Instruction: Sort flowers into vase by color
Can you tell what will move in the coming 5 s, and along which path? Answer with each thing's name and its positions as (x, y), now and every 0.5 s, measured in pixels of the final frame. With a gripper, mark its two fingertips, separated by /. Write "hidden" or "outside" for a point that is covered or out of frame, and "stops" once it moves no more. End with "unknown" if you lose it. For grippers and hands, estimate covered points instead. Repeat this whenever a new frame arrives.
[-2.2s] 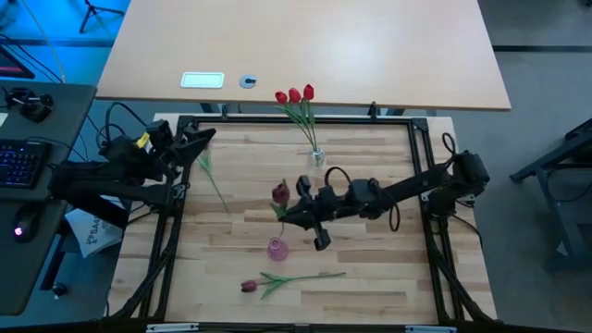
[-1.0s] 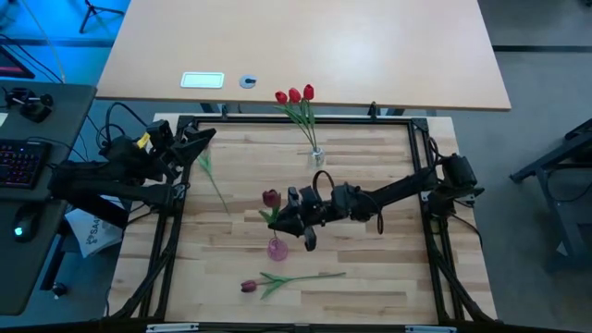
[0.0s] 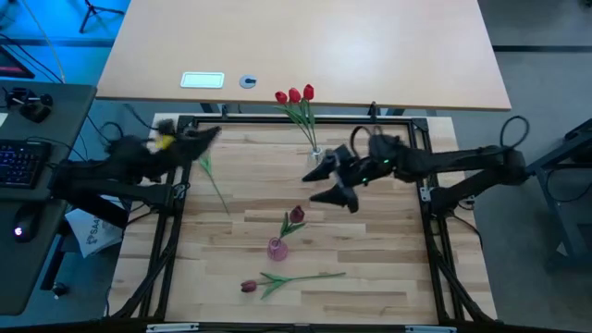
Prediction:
purple tulip: (210, 171) (210, 171) (211, 170) (225, 154) (244, 164) (252, 176) (252, 184) (258, 197) (262, 209) (262, 218) (263, 228)
robot's left gripper: (223, 128)/(221, 132) (208, 170)/(220, 171) (204, 173)/(215, 169) (222, 168)/(222, 168) (245, 149)/(245, 149) (263, 192)/(263, 192) (258, 189)/(258, 189) (261, 194)/(261, 194) (265, 201)/(265, 201) (266, 201)/(263, 209) (266, 214)/(258, 230)
robot's right gripper: (309, 201)/(302, 183) (314, 180)/(314, 162) (312, 172)/(316, 155) (320, 179)/(322, 162) (341, 167)/(345, 147) (342, 164)/(347, 145) (342, 163)/(347, 146) (342, 157)/(349, 140) stops

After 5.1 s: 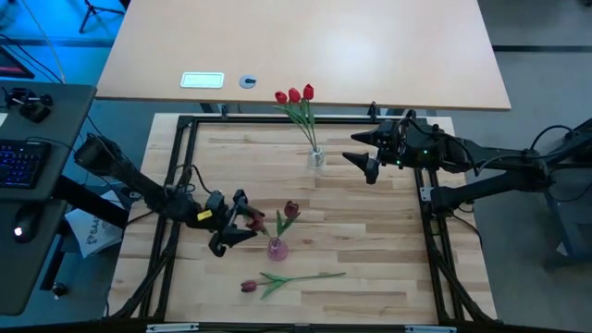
purple tulip: (283, 281) (283, 281) (283, 281) (283, 281) (283, 281) (283, 281) (283, 281) (282, 280) (292, 297) (317, 310) (288, 265)
robot's left gripper: (264, 218)/(257, 234) (242, 198)/(236, 216) (233, 182)/(230, 198) (231, 196)/(231, 206) (228, 208)/(230, 216) (224, 223)/(224, 235) (223, 223)/(223, 236) (224, 221)/(224, 234) (222, 221)/(221, 234) (218, 207)/(215, 220) (219, 203)/(217, 216)
robot's right gripper: (343, 154)/(351, 137) (343, 154)/(351, 137) (342, 158)/(349, 143) (348, 253)/(345, 242) (330, 310)/(328, 289) (292, 303)/(295, 281) (287, 293)/(291, 277) (287, 284)/(288, 278) (297, 299)/(297, 299) (335, 296)/(335, 296) (287, 280)/(287, 280)

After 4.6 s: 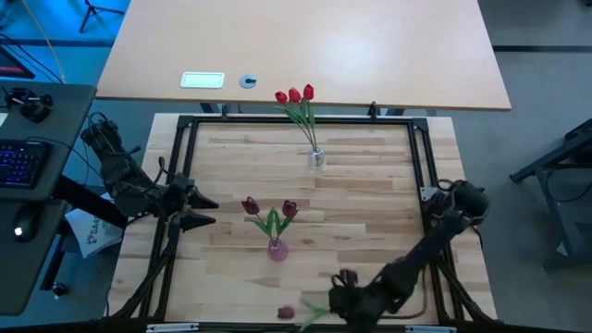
purple tulip: (322, 312) (279, 253) (267, 236) (262, 223) (259, 220) (263, 225) stops
robot's left gripper: (218, 207)/(215, 220) (219, 201)/(217, 214) (219, 196)/(218, 208) (219, 196)/(218, 208) (219, 197)/(218, 209) (219, 197)/(218, 209) (219, 197)/(218, 209) (219, 191)/(219, 202) (217, 173)/(217, 173) (228, 177)/(228, 177) (232, 177)/(232, 177)
robot's right gripper: (331, 309)/(331, 309) (283, 264)/(283, 264) (271, 229)/(271, 229) (264, 221)/(264, 221) (259, 221)/(259, 221) (259, 226)/(262, 214) (277, 243)/(282, 218) (310, 238)/(310, 228) (327, 205)/(327, 205) (340, 197)/(340, 197) (358, 196)/(358, 196)

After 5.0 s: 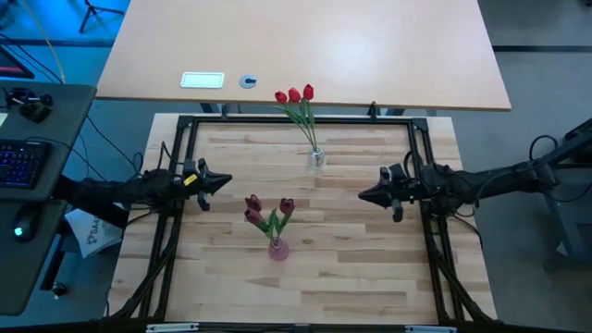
robot's right gripper: (358, 196)/(358, 196) (361, 196)/(361, 196) (360, 198)/(360, 198) (364, 201)/(364, 201) (375, 199)/(375, 199) stops

